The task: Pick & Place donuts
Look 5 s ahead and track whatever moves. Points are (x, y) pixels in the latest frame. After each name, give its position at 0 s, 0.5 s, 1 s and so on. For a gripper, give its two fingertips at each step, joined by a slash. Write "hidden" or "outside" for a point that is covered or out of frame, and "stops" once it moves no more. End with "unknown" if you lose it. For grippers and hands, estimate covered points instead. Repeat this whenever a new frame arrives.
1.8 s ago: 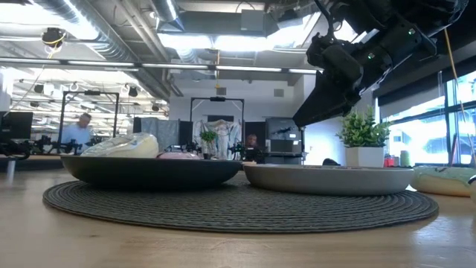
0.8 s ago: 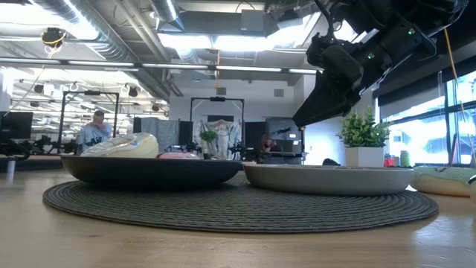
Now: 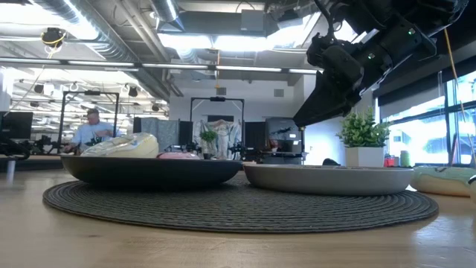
small chocolate donut: hidden (89, 102) (148, 134) (207, 166) stops
robot's left gripper: outside (41, 105)/(35, 107) (225, 57)/(225, 57) (244, 44)/(245, 45) outside outside outside stops
robot's right gripper: (294, 121)/(296, 125) (287, 101)/(286, 108) (276, 63)/(275, 68) (289, 61)/(286, 68) (249, 45)/(247, 55) (207, 136)/(210, 138) (208, 159)/(211, 160) (211, 162)/(213, 162) (210, 159)/(210, 159) (206, 154)/(206, 154) (204, 154)/(207, 155)

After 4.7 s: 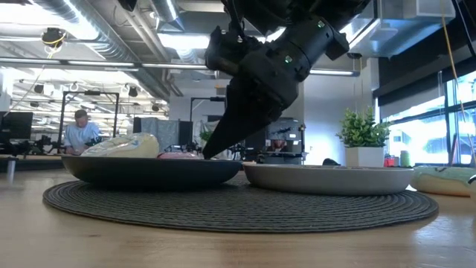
small chocolate donut: (206, 165) (206, 165) (205, 165) (204, 164) (204, 164) (204, 164) (204, 164) (222, 132) (300, 156) (321, 170) (322, 171)
robot's right gripper: (206, 154)/(206, 155) (207, 160)/(210, 159) (207, 160)/(211, 161) (208, 160)/(210, 162) (208, 161)/(210, 161) (209, 161)/(210, 161) (209, 161)/(210, 161) (210, 124)/(210, 124) (311, 148)/(311, 148) (320, 168)/(320, 168) (328, 146)/(324, 149)

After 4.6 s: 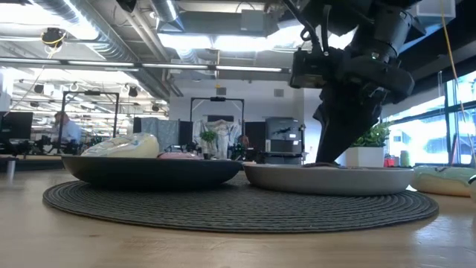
green iced donut: (445, 181) (445, 181) (445, 181) (446, 179) (404, 129) (326, 54) (293, 46) (260, 38) (261, 36) (251, 33) (217, 96)
robot's left gripper: outside outside outside outside outside outside (244, 13)/(258, 7) (235, 22)/(249, 19) (249, 25)/(256, 23) (243, 8)/(244, 8) (206, 91)/(206, 90)
robot's right gripper: (320, 167)/(320, 168) (353, 133)/(348, 137) (449, 155)/(449, 155) (456, 178)/(456, 177) (425, 138)/(425, 138) (298, 40)/(298, 40) (279, 45)/(279, 44) (269, 28)/(270, 28) (268, 20)/(269, 20) (270, 0)/(276, 1) outside/(323, 5)

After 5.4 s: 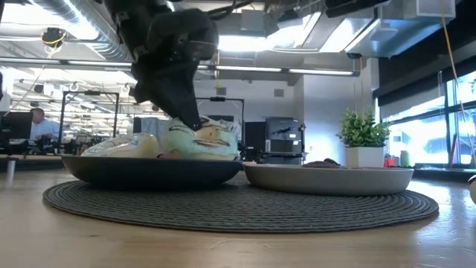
green iced donut: (199, 142) (196, 147) (196, 149) (195, 150) stops
large chocolate donut: (475, 191) (475, 191) (475, 191) (475, 191) (475, 191) (475, 191) (475, 191) (475, 191) (475, 191) (475, 191) (471, 166)
robot's left gripper: (195, 131)/(195, 130) (191, 136)/(192, 136) (190, 138)/(193, 136) (187, 140)/(194, 136) (188, 144)/(195, 138) (186, 142)/(193, 138) (187, 142)/(194, 136) (191, 124)/(204, 111) (209, 94)/(220, 81) (208, 86)/(218, 72) (207, 86)/(216, 71)
robot's right gripper: (327, 4)/(328, 14) (328, 6)/(328, 15) (331, 8)/(330, 18) (334, 9)/(331, 20) (346, 25)/(343, 36) (349, 27)/(344, 38) (349, 27)/(344, 38) (350, 29)/(346, 39) outside/(444, 120) outside outside

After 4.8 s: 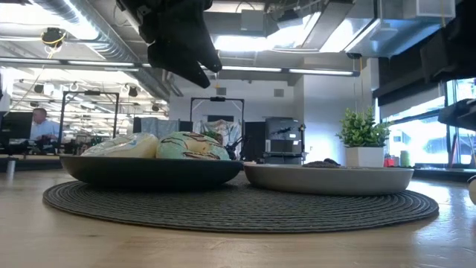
large chocolate donut: (475, 191) (465, 130) (317, 107) (241, 98) (212, 98) (189, 93) (180, 96) (176, 111) (174, 111) (175, 120) (174, 124)
robot's left gripper: (208, 86)/(218, 71) (198, 76)/(205, 58) (179, 48)/(182, 28) (173, 43)/(174, 25) (156, 53)/(156, 38) (149, 46)/(140, 30) (149, 44)/(140, 28) (149, 44)/(141, 27) (150, 44)/(142, 27) (150, 44)/(142, 27) (154, 47)/(150, 33)
robot's right gripper: outside outside (284, 91)/(284, 92) (238, 120)/(239, 121) (205, 111)/(205, 113) (191, 96)/(191, 99) (179, 102)/(180, 105) (180, 113)/(180, 116) (177, 111)/(178, 113) (177, 127)/(178, 129) (178, 127)/(179, 131)

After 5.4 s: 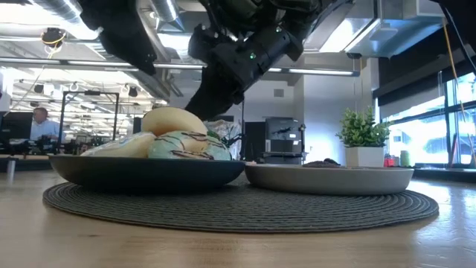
robot's left gripper: (154, 74)/(154, 61) (183, 53)/(178, 32) (152, 36)/(133, 5) (132, 49)/(111, 22) (126, 52)/(108, 28) (124, 62)/(110, 42) (126, 65)/(114, 46) stops
robot's right gripper: (179, 121)/(181, 125) (248, 69)/(244, 80) (397, 47)/(377, 65) (420, 42)/(395, 62) (430, 27)/(401, 46) (441, 16)/(411, 35) (432, 32)/(405, 45) stops

